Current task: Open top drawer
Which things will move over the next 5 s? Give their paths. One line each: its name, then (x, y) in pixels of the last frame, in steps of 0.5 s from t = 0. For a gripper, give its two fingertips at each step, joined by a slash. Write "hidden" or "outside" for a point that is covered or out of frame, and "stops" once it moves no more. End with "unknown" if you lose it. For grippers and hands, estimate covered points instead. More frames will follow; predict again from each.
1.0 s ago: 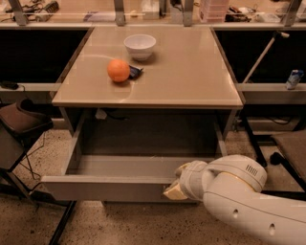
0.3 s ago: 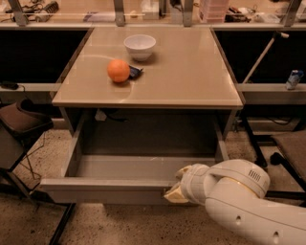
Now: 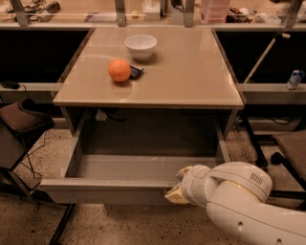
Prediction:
robot gripper: (176, 176)/(165, 197) (177, 178)/(165, 198) (177, 179)/(165, 201) (177, 179)/(166, 201) (177, 181)/(166, 202) (177, 183)/(166, 203) (177, 183)/(166, 203) (179, 181)/(166, 203) (185, 175)/(166, 201) (202, 162)/(160, 220) (210, 164)/(166, 216)

